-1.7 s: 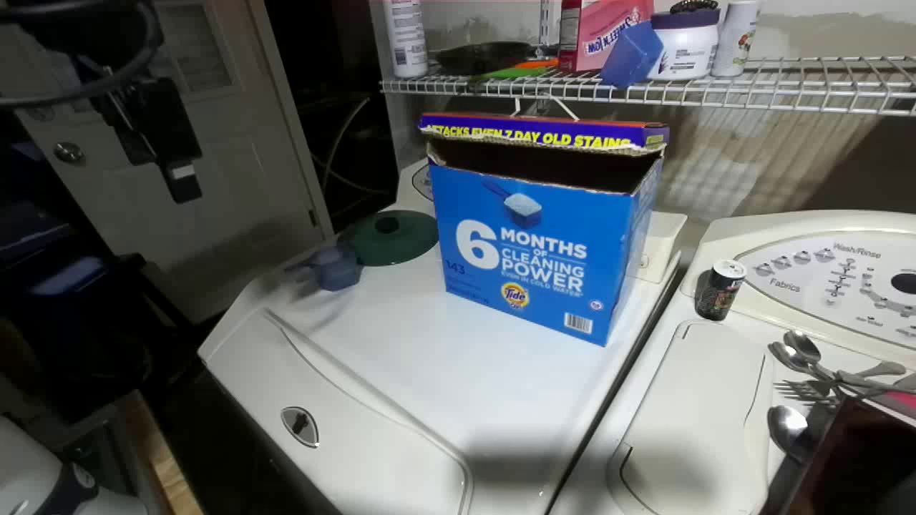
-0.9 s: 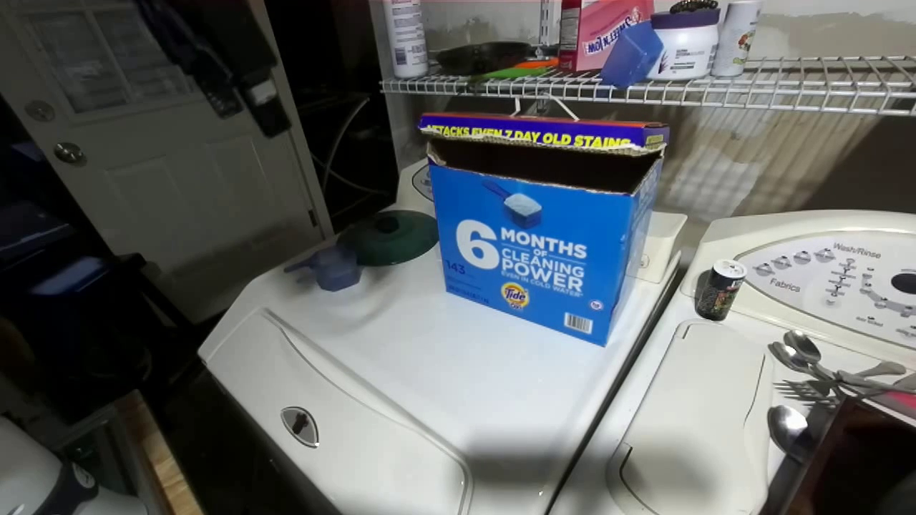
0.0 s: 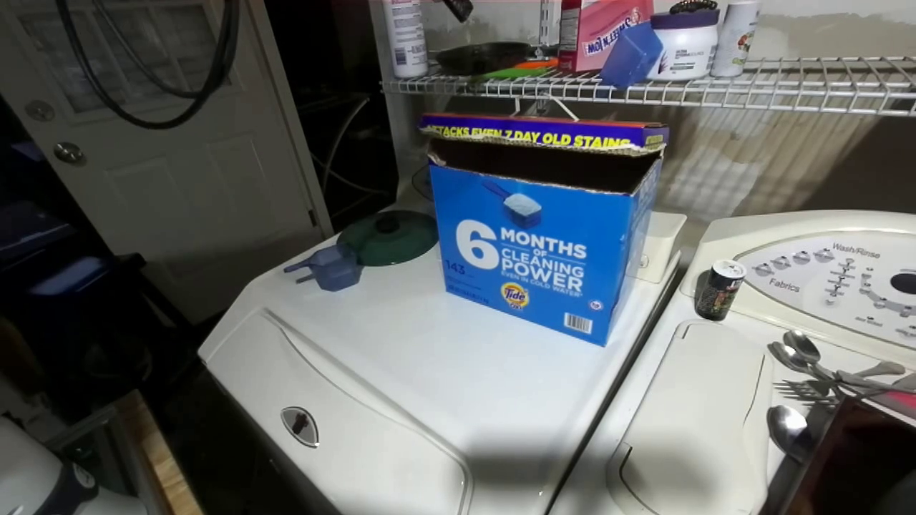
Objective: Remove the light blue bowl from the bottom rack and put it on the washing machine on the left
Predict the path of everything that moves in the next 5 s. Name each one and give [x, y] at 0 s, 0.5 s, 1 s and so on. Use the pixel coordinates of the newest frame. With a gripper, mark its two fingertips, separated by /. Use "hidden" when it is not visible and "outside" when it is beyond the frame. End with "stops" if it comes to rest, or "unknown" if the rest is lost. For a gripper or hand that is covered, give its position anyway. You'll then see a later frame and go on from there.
gripper: outside/[473, 14] outside/[470, 5] outside/[470, 6] outside/[470, 6] outside/[469, 6] outside/[469, 6] outside outside outside outside/[606, 5] [655, 2]/[603, 36]

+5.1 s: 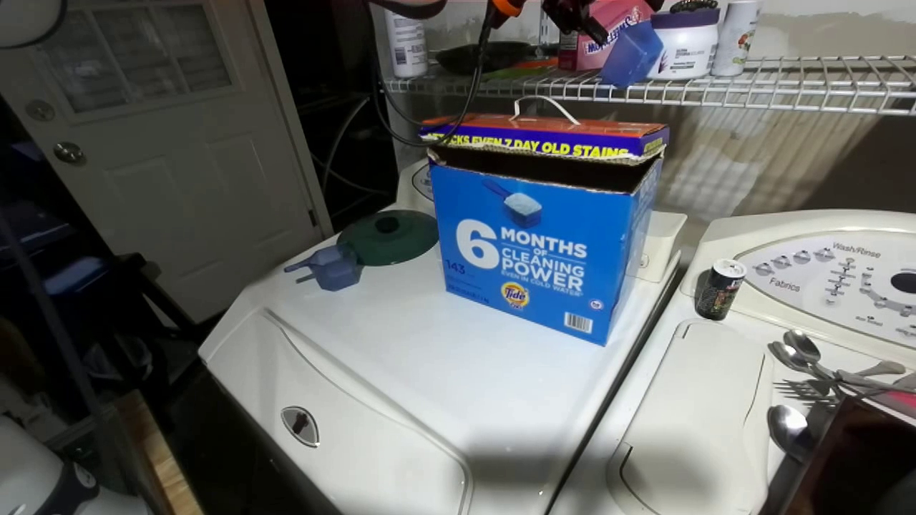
light blue plastic scoop: [631, 54] [631, 54] [634, 53] [644, 52] [652, 37] [664, 14] hidden hidden hidden hidden [427, 8]
gripper: [656, 7]/[606, 39] [661, 13]/[615, 40] [662, 20]/[640, 33] [658, 22]/[657, 22] outside/[661, 0] outside outside outside outside outside outside

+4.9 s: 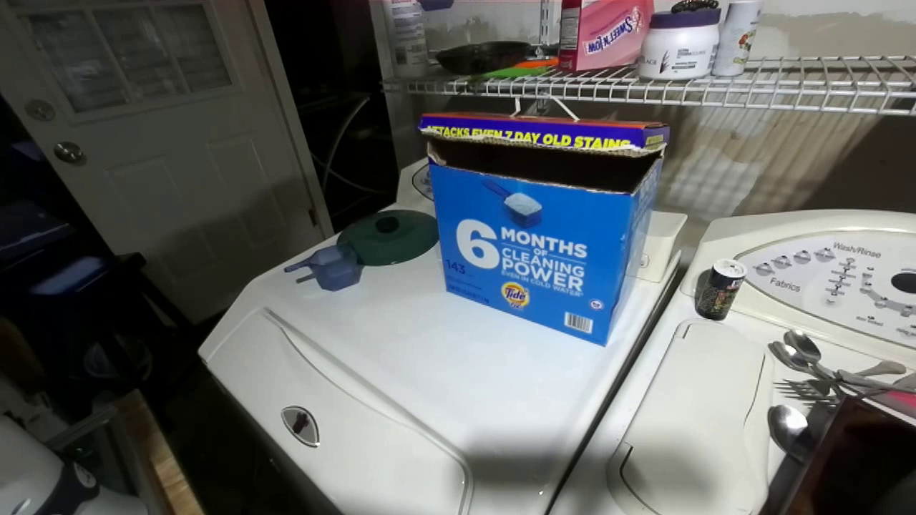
light blue plastic scoop: [435, 1] [377, 54] [364, 128] [359, 199] [381, 249] [393, 270] [393, 283] [394, 292] [396, 299] stops
gripper: outside [388, 30]/[388, 29] [376, 117]/[376, 117] [368, 185]/[368, 185] [392, 233]/[392, 232] [402, 255]/[402, 254] [400, 267]/[400, 265] [398, 278]/[400, 263] [396, 268]/[399, 230] [355, 223]/[348, 185] [339, 167]/[325, 145]

